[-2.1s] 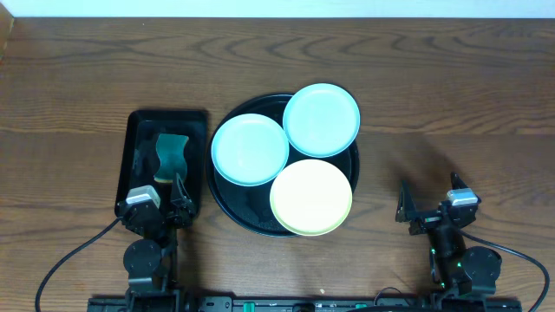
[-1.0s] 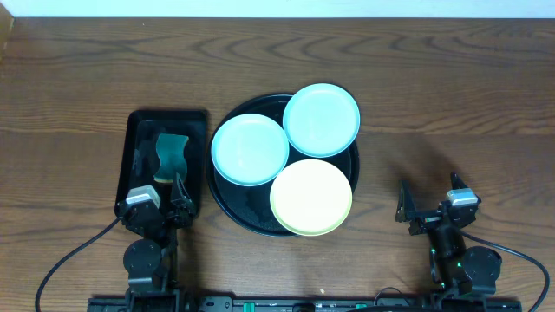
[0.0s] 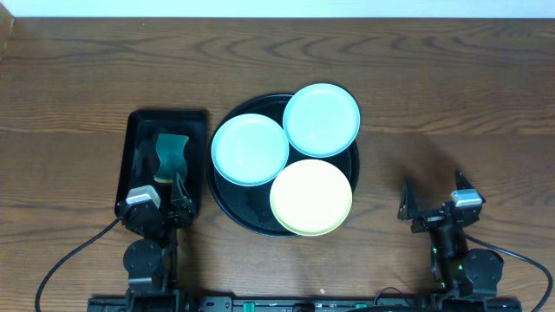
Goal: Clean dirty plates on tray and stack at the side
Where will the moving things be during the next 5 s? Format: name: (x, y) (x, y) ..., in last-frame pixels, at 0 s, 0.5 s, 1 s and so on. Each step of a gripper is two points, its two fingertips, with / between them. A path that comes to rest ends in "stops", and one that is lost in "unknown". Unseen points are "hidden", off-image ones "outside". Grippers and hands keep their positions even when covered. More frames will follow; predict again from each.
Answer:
robot's left gripper: (144, 182)/(177, 175) (145, 177)/(179, 172) (136, 147)/(173, 141) (137, 117)/(174, 109) (147, 117)/(181, 109) (147, 117)/(181, 109) (139, 127)/(175, 119) (134, 128)/(170, 119) (135, 128)/(171, 120) (138, 129)/(173, 122) (141, 138)/(168, 132)
robot's right gripper: (407, 178)/(454, 172) (407, 175)/(457, 166) (412, 136)/(464, 125) (401, 88)/(444, 85) (355, 95)/(391, 92) (296, 118)/(326, 118) (278, 145)/(289, 145) (285, 149)/(291, 148) (284, 153)/(292, 153) (286, 151)/(289, 150) (286, 147)/(286, 147)

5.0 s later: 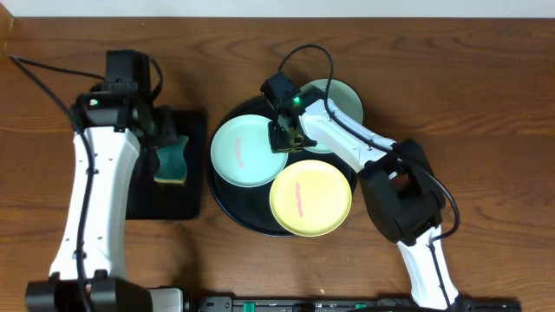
green and yellow sponge: (171, 159) (171, 159) (171, 159) (172, 160) (189, 156) (211, 151) (229, 148) (241, 151) (246, 154) (237, 145) (242, 151)
robot's left gripper: (141, 138)/(168, 132) (155, 148)/(173, 147) (168, 156)/(182, 155) (175, 158)/(176, 158) (165, 140)/(167, 139) (200, 124)/(202, 124) (226, 149)/(227, 148) (243, 150)/(244, 149) (230, 148)/(232, 148) (235, 143)/(236, 142) (244, 153)/(246, 152)

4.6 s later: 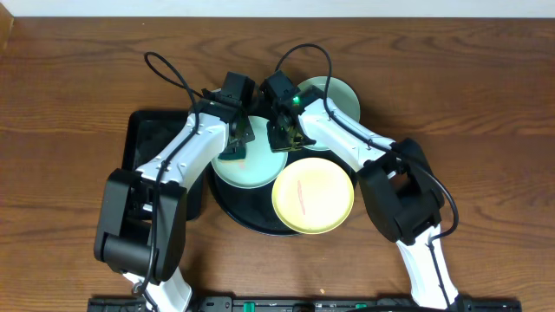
green and yellow sponge: (233, 141) (245, 154) (237, 158) (243, 149) (244, 150) (238, 145) (201, 148) (176, 154) (164, 159) (154, 163) (154, 163)
mint green plate: (249, 152) (249, 152) (249, 152) (248, 153) (248, 153) (248, 153) (248, 153) (252, 148) (257, 140) (261, 131) (263, 121)
robot's left gripper: (230, 137)/(231, 137) (246, 153)/(248, 153) (233, 151)/(235, 151) (244, 140)/(246, 140) (241, 157)/(243, 157) (232, 134)/(234, 134) (208, 130)/(209, 130) (147, 155)/(149, 155) stops
robot's right gripper: (285, 146)/(285, 146) (285, 146)/(285, 146) (285, 146)/(285, 146) (284, 145)/(284, 145) (284, 145)/(284, 145) (284, 145)/(284, 145) (284, 145)/(284, 145) (283, 146)/(283, 146) (288, 141)/(288, 141) (287, 115)/(287, 115) (280, 107)/(280, 107)

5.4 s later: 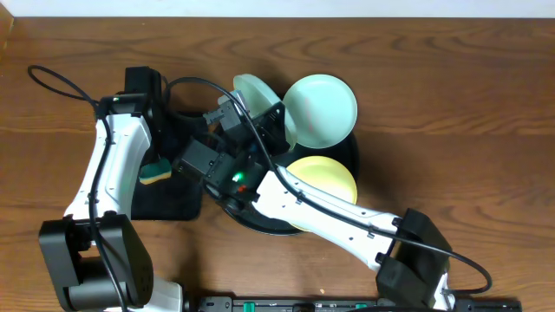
green and yellow sponge: (154, 163) (154, 163) (154, 163) (154, 163) (154, 163) (154, 163) (154, 163) (154, 163) (157, 162) (163, 159) (171, 156)
mint green plate: (265, 113) (268, 129) (358, 96) (413, 124) (403, 148) stops
yellow plate: (316, 193) (316, 193) (316, 193) (316, 193) (316, 193) (316, 193) (316, 193) (313, 197) (294, 190) (270, 173) (265, 177)
robot's left gripper: (148, 153)/(150, 152) (148, 153)/(150, 152) (148, 153)/(150, 152) (148, 153)/(150, 152) (148, 153)/(150, 152) (148, 152)/(150, 151) (148, 152)/(150, 151) (148, 152)/(150, 151) (150, 151)/(152, 151) (155, 149)/(156, 148) (160, 147)/(162, 146)
robot's right gripper: (281, 106)/(281, 106) (299, 111)/(299, 111) (423, 86)/(423, 86) (451, 137)/(451, 137) (436, 157)/(445, 161) (401, 129)/(418, 133) (350, 180)/(364, 179) (351, 195)/(358, 194) (335, 188)/(335, 188) (298, 175)/(299, 176) (285, 167)/(300, 166)

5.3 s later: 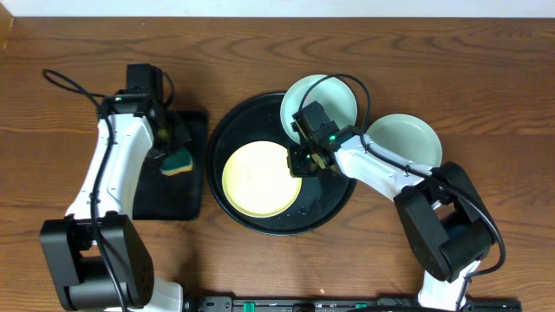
green and yellow sponge: (175, 155) (219, 163) (250, 172) (251, 181) (260, 175) (267, 170) (256, 173) (240, 177) (259, 177) (256, 170) (252, 175)
robot's left gripper: (171, 145)/(173, 144) (229, 148)/(230, 148) (248, 165)/(250, 165) (253, 178)/(255, 178) (258, 175)/(260, 175) (276, 160)/(277, 160) (240, 172)/(242, 171) (238, 174)/(240, 174) (272, 178)/(274, 178) (251, 162)/(253, 161) (257, 175)/(259, 175)

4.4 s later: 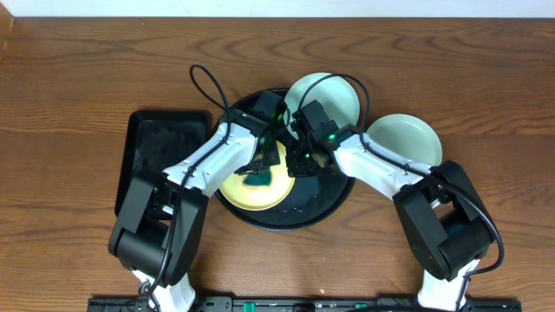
green and yellow sponge: (258, 169) (248, 175) (267, 172) (235, 169) (192, 146) (155, 149) stops
yellow plate: (256, 173) (257, 175) (258, 176) (258, 176) (258, 175) (269, 153) (279, 134) (291, 120) (295, 129) (332, 129) (379, 125)
robot's left gripper: (258, 165)/(260, 164) (248, 171)/(250, 171) (270, 166)/(272, 166) (234, 162)/(236, 162) (187, 137)/(189, 136) (149, 139)/(151, 138) stops
robot's right gripper: (292, 168)/(292, 168) (292, 168)/(292, 168) (293, 168)/(293, 168) (292, 168)/(293, 168) (293, 168)/(293, 168) (306, 140)/(306, 140) (310, 130)/(310, 130) (314, 118)/(314, 118) (317, 121)/(317, 121) (305, 140)/(305, 140) (412, 108)/(412, 108)

